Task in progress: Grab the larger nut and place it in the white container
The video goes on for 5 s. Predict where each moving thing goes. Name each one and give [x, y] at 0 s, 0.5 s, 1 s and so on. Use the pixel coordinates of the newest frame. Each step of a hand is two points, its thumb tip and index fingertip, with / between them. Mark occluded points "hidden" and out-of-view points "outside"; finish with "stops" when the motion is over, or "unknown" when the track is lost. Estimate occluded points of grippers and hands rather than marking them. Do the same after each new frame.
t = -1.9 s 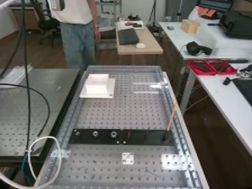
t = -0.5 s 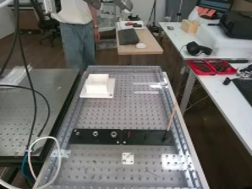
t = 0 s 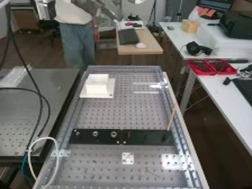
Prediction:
five-fingered robot hand: outside [110, 16]/[136, 15] [87, 75]/[113, 72] [81, 105]/[101, 107] [81, 122]/[95, 126] [85, 130]/[92, 135] [88, 132]/[94, 138] [91, 133]/[96, 139] [92, 133]/[97, 138] stops
human hand, black glove on the left: outside outside outside [62, 9]/[65, 13] [60, 16]/[62, 21] [61, 20]/[64, 26] [65, 23]/[68, 27] [65, 24]/[68, 28] [66, 24]/[69, 29] stops

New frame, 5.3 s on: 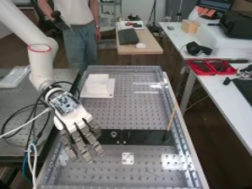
five-fingered robot hand: [94, 133]/[98, 137] [93, 133]/[97, 137] [93, 133]/[97, 137] [93, 134]/[97, 139] [93, 134]/[97, 140] [93, 133]/[96, 139] [93, 133]/[96, 137] [97, 123]/[102, 126] [110, 99]/[115, 100] [118, 84]/[123, 83] [116, 79]/[121, 78]
human hand, black glove on the left: [68, 25]/[70, 29] [67, 25]/[70, 29] [67, 25]/[70, 29] [68, 25]/[71, 29] [68, 25]/[70, 29] [68, 25]/[71, 29] [68, 24]/[71, 28] [70, 20]/[72, 24] [73, 13]/[75, 17] [73, 9]/[76, 12] [72, 9]/[75, 11]

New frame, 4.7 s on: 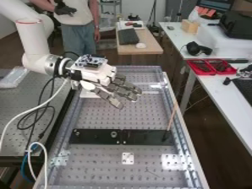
five-fingered robot hand: [119, 81]/[124, 80] [114, 78]/[120, 77] [110, 75]/[115, 74] [106, 73]/[111, 71] [102, 70]/[106, 68] [99, 68]/[104, 65] [99, 69]/[109, 64] [99, 67]/[107, 64] [99, 50]/[115, 49] [101, 47]/[118, 47] [102, 48]/[119, 48]
human hand, black glove on the left: [73, 9]/[76, 11] [71, 9]/[75, 11] [69, 9]/[73, 11] [68, 9]/[71, 11] [66, 10]/[70, 12] [65, 10]/[69, 12] [66, 10]/[70, 12] [65, 9]/[69, 11] outside outside outside
human hand, bare on the right: [95, 40]/[96, 43] [93, 39]/[95, 42] [91, 38]/[93, 40] [89, 36]/[92, 39] [87, 35]/[90, 38] [85, 34]/[89, 36] [85, 34]/[88, 37] [90, 34]/[94, 36] [113, 34]/[118, 33] [120, 39]/[127, 37] [119, 37]/[127, 36]

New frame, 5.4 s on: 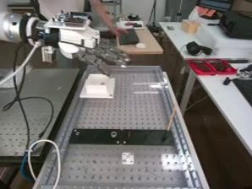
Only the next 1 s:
five-fingered robot hand: [102, 49]/[120, 50] [103, 49]/[122, 50] [104, 41]/[124, 40]

